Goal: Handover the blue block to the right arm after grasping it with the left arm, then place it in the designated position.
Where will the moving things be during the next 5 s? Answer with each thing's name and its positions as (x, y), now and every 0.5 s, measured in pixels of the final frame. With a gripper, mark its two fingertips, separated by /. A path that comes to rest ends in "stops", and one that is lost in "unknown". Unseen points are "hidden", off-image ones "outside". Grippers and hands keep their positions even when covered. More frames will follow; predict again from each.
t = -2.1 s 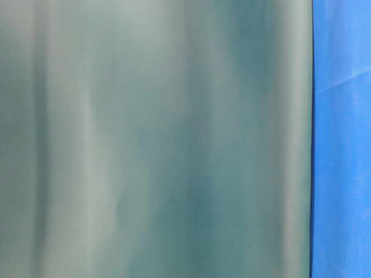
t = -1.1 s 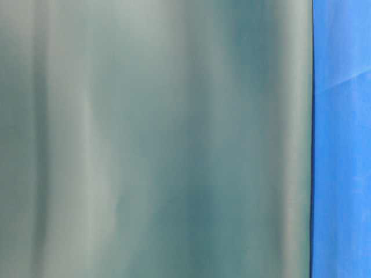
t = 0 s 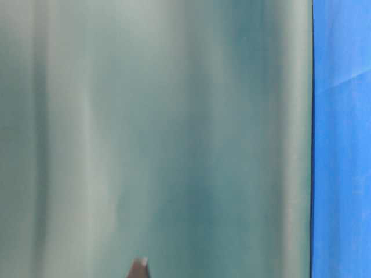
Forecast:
robot's left gripper: (126, 270)/outside (130, 136)/(109, 135) (155, 98)/(140, 85) (213, 98)/(213, 84) (240, 109)/(250, 99) (240, 109)/(250, 98) (239, 107)/(249, 96) (239, 106)/(248, 95) (276, 100)/(296, 87) outside outside

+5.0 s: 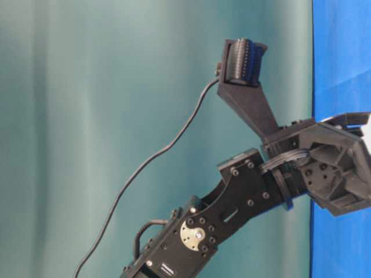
blue block: hidden hidden hidden (304, 101) (250, 100) (230, 99) (230, 100) (222, 102) (180, 118) (140, 143) (134, 151)
robot's left gripper: outside outside outside (321, 99)/(339, 92) (230, 97)/(233, 91) (225, 97)/(228, 91) (226, 99)/(229, 92) (224, 99)/(227, 92) (177, 112)/(172, 107) (137, 145)/(125, 147) (134, 146)/(121, 147)

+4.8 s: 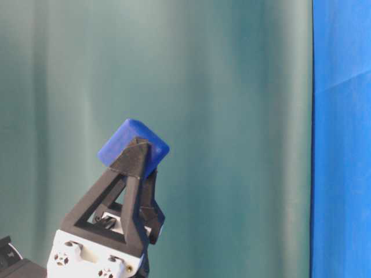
robot's right gripper: outside outside outside outside outside outside outside outside (127, 37)/(42, 54) (134, 128)/(50, 144) (132, 153)/(47, 167)

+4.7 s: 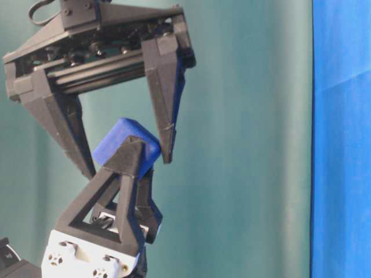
blue block: (129, 150) (129, 151) (130, 151) (130, 152) (130, 151) (108, 101) (97, 38) (107, 32) (109, 31) (112, 32) (117, 32)
robot's left gripper: (128, 145)/(115, 146) (128, 145)/(115, 146) (129, 145)/(115, 146) (128, 145)/(115, 146) (129, 143)/(103, 146) (128, 150)/(101, 155) stops
robot's right gripper: (132, 151)/(48, 165) (134, 153)/(53, 167) (129, 155)/(84, 166) (129, 156)/(85, 166) (129, 155)/(85, 166) (107, 104)/(64, 114) (101, 34)/(60, 47) (109, 34)/(71, 50) (91, 31)/(85, 50) (88, 33)/(100, 48) (88, 33)/(101, 48)

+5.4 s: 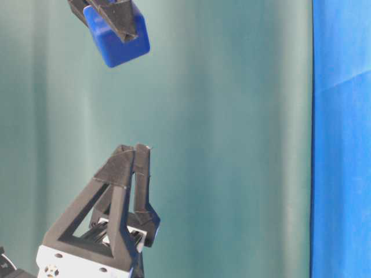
blue block: (117, 32) (117, 32) (122, 31) (147, 20) (169, 8) (195, 21) (263, 54) (345, 88) (370, 122) hidden hidden
robot's right gripper: (88, 34)/(101, 48) (88, 33)/(100, 48) (89, 33)/(102, 48) (135, 20)/(142, 34) (148, 14)/(154, 27) (165, 20)/(169, 32) (233, 66)/(229, 76) (338, 115)/(325, 119) outside outside outside

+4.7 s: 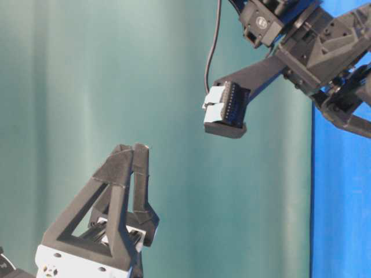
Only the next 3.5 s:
robot's right gripper: outside outside (317, 153)/(304, 145) (182, 99)/(194, 100) (124, 50)/(147, 59) (87, 33)/(121, 54) (81, 14)/(118, 43) (80, 14)/(117, 43)

